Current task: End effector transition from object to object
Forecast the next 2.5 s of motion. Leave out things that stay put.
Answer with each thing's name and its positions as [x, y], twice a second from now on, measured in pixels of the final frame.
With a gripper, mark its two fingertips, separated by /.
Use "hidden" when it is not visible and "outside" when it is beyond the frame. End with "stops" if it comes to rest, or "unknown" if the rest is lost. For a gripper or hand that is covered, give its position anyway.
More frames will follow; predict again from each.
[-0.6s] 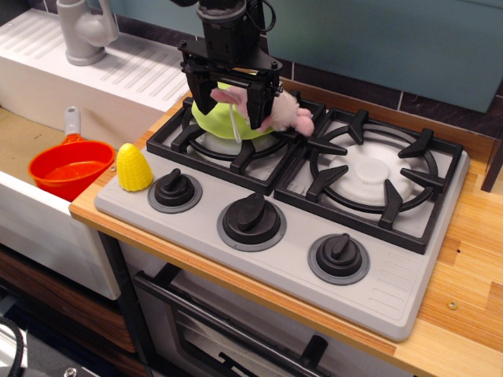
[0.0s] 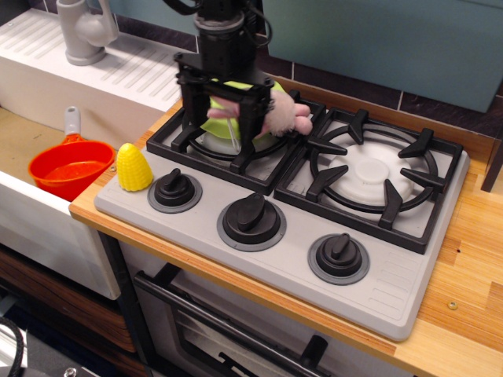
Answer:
black robot gripper: [195, 127]/[248, 141] [162, 101]/[211, 121] [144, 85]/[190, 108] [121, 83]/[164, 106] [118, 109]/[161, 134] [121, 137]/[162, 163]

